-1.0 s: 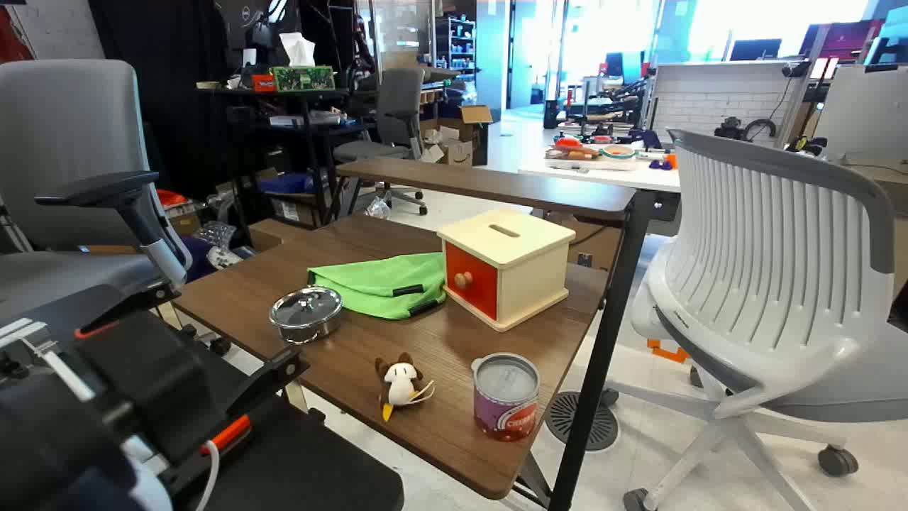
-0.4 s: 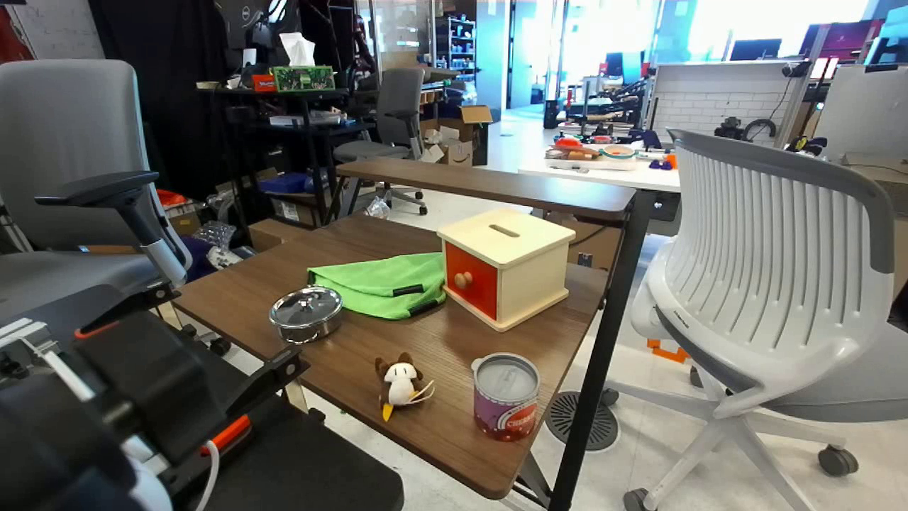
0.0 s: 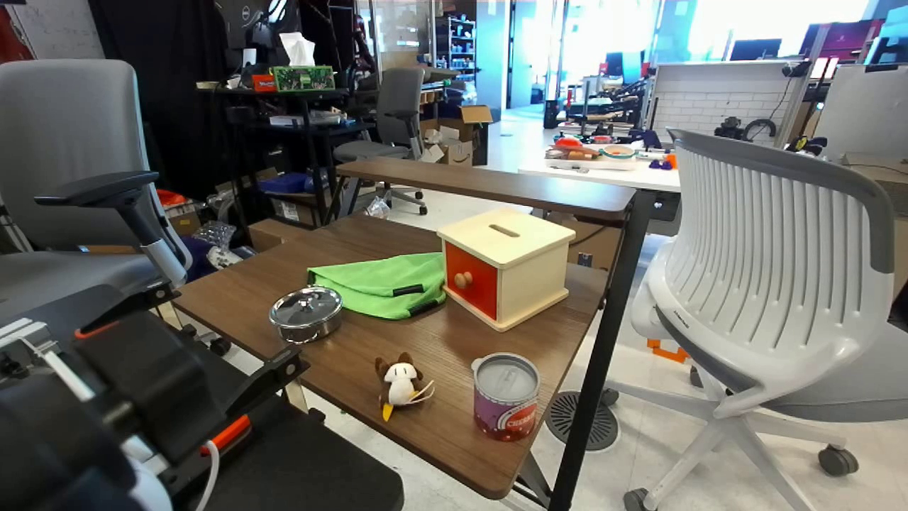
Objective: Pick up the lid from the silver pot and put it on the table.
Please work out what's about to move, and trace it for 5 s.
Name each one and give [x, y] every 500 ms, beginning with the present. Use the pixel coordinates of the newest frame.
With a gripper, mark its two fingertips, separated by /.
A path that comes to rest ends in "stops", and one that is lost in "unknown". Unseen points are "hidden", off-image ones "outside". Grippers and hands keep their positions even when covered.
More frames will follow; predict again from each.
round silver pot lid: [305, 305] [305, 305] [305, 305] [305, 305] [305, 305] [305, 305] [306, 306] [307, 308] [310, 300] [305, 273] [307, 228]
gripper: outside [179, 77]/[135, 76] [258, 177]/[222, 164] [282, 253]/[254, 232] [280, 306]/[259, 279] [303, 316]/[284, 289] [312, 310]/[294, 285] [310, 314]/[295, 295] [315, 306]/[310, 299] [311, 290]/[306, 285] [312, 219]/[305, 216]

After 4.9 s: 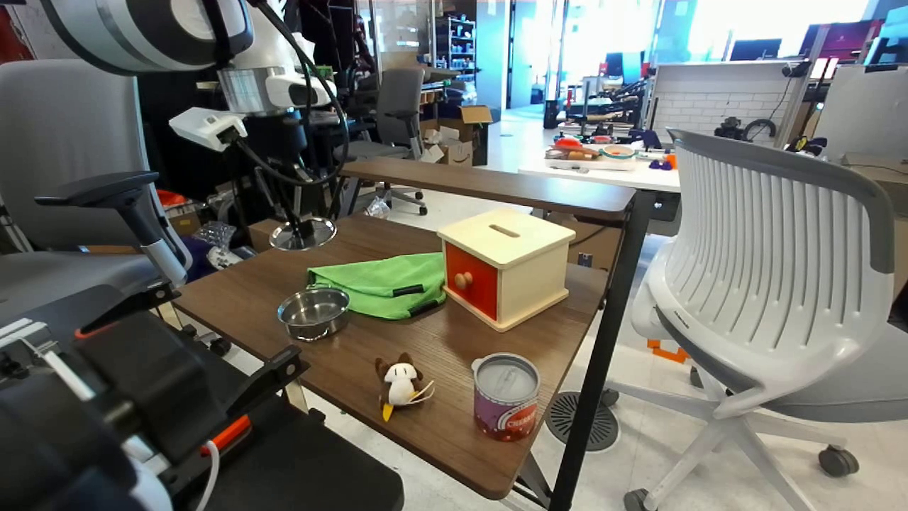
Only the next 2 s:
round silver pot lid: [304, 234] [314, 214] [306, 248] stops
gripper: [307, 234]/[300, 231] [320, 212]/[313, 210] [310, 248]/[303, 246] [317, 253]/[308, 251] [320, 234]/[296, 230]

